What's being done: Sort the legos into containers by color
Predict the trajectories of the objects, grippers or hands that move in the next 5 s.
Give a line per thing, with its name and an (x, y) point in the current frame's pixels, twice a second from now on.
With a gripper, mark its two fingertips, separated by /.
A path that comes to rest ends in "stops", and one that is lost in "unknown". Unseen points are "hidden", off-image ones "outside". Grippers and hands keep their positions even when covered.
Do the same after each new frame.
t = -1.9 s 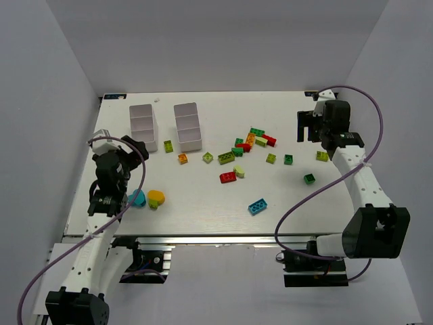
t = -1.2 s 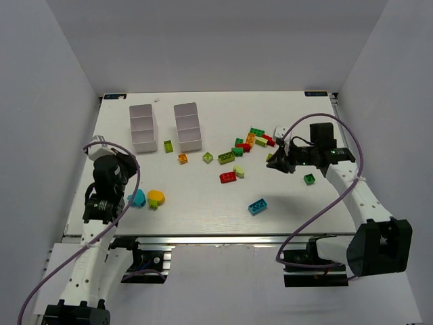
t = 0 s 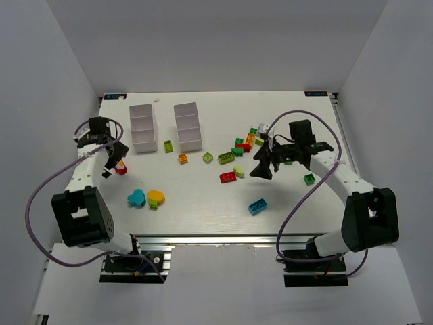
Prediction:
round red piece with printed face: (120, 167) (120, 167) (120, 167) (120, 168) (124, 167) (134, 141) hidden hidden hidden hidden (142, 112)
robot's left gripper: (110, 173)/(122, 157) (106, 168)/(123, 159) (110, 168)/(126, 161) (113, 171)/(124, 165) (118, 170)/(127, 164) (130, 132)/(138, 127) (134, 109)/(143, 105) (132, 104)/(141, 99) stops
robot's right gripper: (249, 174)/(253, 159) (247, 168)/(251, 153) (247, 168)/(251, 153) (247, 168)/(251, 153) (248, 166)/(251, 154) (248, 161)/(248, 159) stops

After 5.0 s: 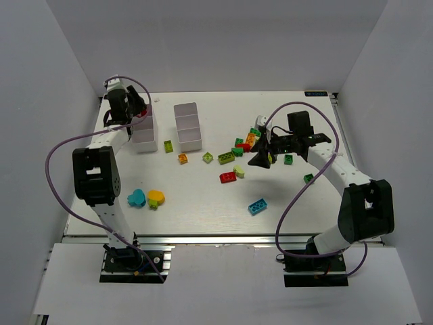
red rectangular brick: (228, 177) (228, 177) (228, 177) (228, 177) (228, 177) (228, 177) (228, 177) (227, 177) (227, 174) (191, 132) hidden
robot's left gripper: (131, 105)/(142, 99) (132, 106)/(141, 101) (132, 106)/(141, 102) (133, 107)/(149, 97) (160, 136)/(172, 130) (218, 164)/(229, 172) (225, 168)/(232, 180) (228, 172)/(233, 181) (228, 172)/(232, 178) (181, 108)/(189, 110) (136, 95)/(144, 92)
robot's right gripper: (247, 163)/(250, 151) (248, 164)/(250, 152) (248, 165)/(250, 153) (258, 141)/(267, 131) (263, 170)/(261, 159) (255, 161)/(256, 148) (259, 153)/(262, 141) (260, 152)/(263, 139) (260, 150)/(264, 139) (261, 142)/(261, 142) (259, 140)/(259, 140)

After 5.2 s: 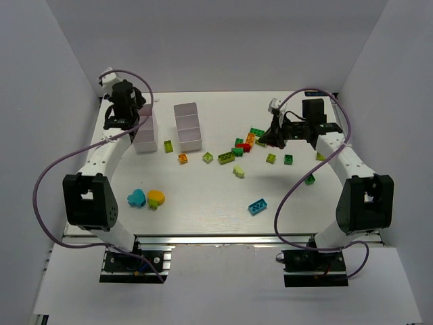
red rectangular brick: hidden (138, 103) (141, 106) (144, 109) (144, 113) (144, 116) hidden hidden hidden hidden hidden
long red brick: hidden hidden hidden hidden hidden (269, 140) (269, 140) (269, 140) (269, 140) (266, 139) (255, 137)
lime green brick: (260, 142) (260, 142) (260, 142) (260, 142) (260, 142) (260, 142) (260, 142) (260, 142) (260, 142) (259, 141) (248, 141)
robot's left gripper: (130, 99)/(136, 94) (129, 103)/(132, 96) (135, 113)/(136, 105) (137, 113)/(137, 105) (138, 115)/(138, 106) (139, 115)/(138, 104) (133, 117)/(138, 101) (160, 144)/(166, 137) (161, 148)/(167, 141) (161, 147)/(168, 140) (182, 149)/(189, 142)
robot's right gripper: (258, 140)/(258, 140) (258, 143)/(258, 143) (258, 143)/(258, 143) (258, 144)/(258, 144) (258, 144)/(258, 144) (258, 145)/(258, 145) (258, 145)/(267, 132) (272, 138)/(276, 128) (273, 149)/(276, 139) (267, 147)/(270, 139) (268, 150)/(269, 146)

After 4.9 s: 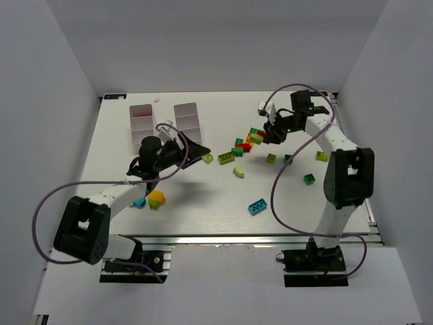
long red brick: (263, 135) (234, 141) (230, 140) (227, 141) (231, 136) (235, 131) (238, 128) (241, 125) (241, 124) (238, 130) (231, 144)
lime green brick: (256, 139) (227, 145) (224, 144) (223, 146) (219, 146) (217, 146) hidden hidden hidden (187, 139) hidden
robot's left gripper: (202, 156)/(209, 150) (217, 145)/(224, 139) (218, 149)/(224, 143) (219, 148)/(223, 145) (219, 147)/(222, 145) (195, 144)/(200, 140) (186, 135)/(193, 132) (184, 133)/(191, 130) (184, 131)/(191, 129) (183, 132)/(195, 128) (190, 129)/(203, 125)
robot's right gripper: (262, 141)/(263, 137) (233, 147)/(234, 142) (229, 146)/(230, 141) (227, 148)/(229, 142) (227, 147)/(229, 142) (243, 129)/(247, 125) (242, 129)/(246, 125) (242, 129)/(246, 125) (242, 129)/(246, 125) (242, 129)/(245, 125) (237, 140)/(239, 135)

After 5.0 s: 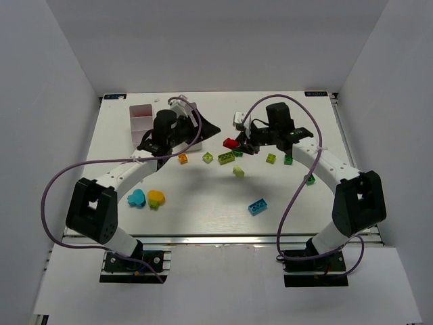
long red brick: (231, 144) (229, 142) (225, 140) (200, 134) (175, 128) (159, 120) (144, 113) stops
robot's left gripper: (209, 134)/(219, 129) (218, 138)/(225, 133) (219, 141)/(225, 136) (220, 140)/(224, 138) (169, 129)/(174, 125) (135, 115)/(141, 110) (131, 109)/(138, 105) (133, 104)/(140, 100) (133, 105)/(140, 101) (134, 106)/(141, 102) (134, 110)/(142, 107)
robot's right gripper: (233, 148)/(234, 143) (228, 147)/(229, 141) (227, 145)/(228, 139) (224, 148)/(227, 136) (230, 146)/(235, 131) (237, 141)/(237, 141) (239, 141)/(239, 141) (241, 141)/(241, 141) (242, 141)/(242, 139) stops

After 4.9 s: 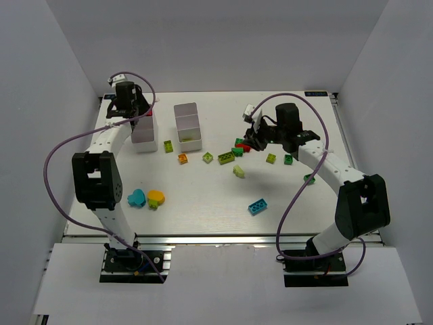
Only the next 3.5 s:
long orange brick: hidden hidden hidden (250, 139) hidden hidden (242, 137) (242, 137)
robot's left gripper: (132, 111)/(144, 105) (139, 119)/(148, 114) (133, 140)/(150, 128) (143, 160)/(158, 149) (145, 164)/(159, 153) (151, 160)/(164, 150) (160, 158)/(170, 148) (175, 160)/(183, 150)
robot's right gripper: (242, 142)/(244, 137) (239, 148)/(244, 131) (238, 152)/(236, 131) (246, 150)/(239, 133) (248, 152)/(244, 139) (246, 151)/(244, 143) (243, 151)/(242, 147) (243, 151)/(243, 147)

